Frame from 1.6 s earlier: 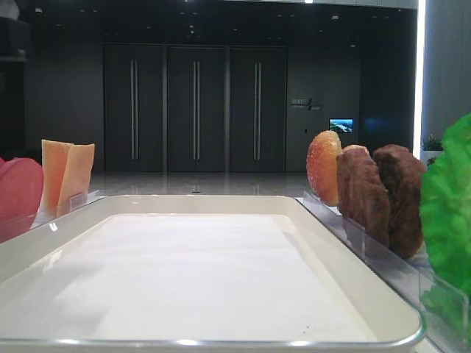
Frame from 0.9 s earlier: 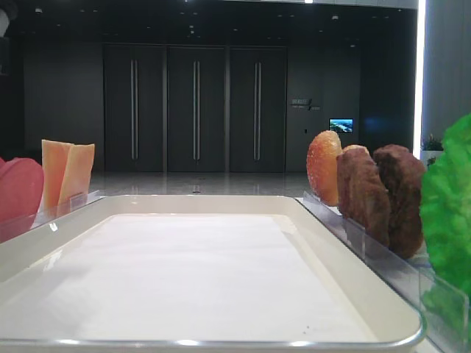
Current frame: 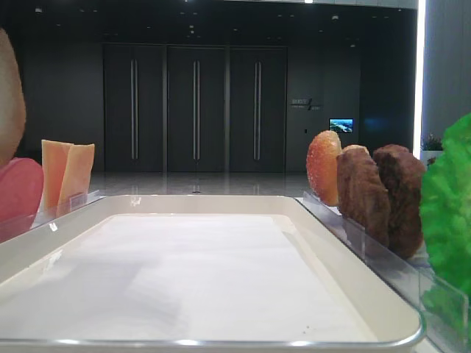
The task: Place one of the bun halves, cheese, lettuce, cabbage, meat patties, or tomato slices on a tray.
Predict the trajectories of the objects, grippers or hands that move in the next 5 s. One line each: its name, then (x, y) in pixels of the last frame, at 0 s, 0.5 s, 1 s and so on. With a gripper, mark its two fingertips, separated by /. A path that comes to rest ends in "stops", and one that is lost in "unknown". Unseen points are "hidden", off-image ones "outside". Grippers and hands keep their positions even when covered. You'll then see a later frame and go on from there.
toasted bottom bun half: (4, 100) (55, 86) (112, 139) (170, 193) (183, 220) (180, 235) (172, 251) (164, 265) (158, 279) stops
robot's left gripper: outside (45, 114)/(70, 101) (179, 145)/(197, 122) (227, 232)/(242, 211) (232, 259)/(248, 239) (222, 284)/(257, 238) (192, 334)/(249, 266) (111, 317)/(185, 259) (15, 200)/(90, 165) outside outside

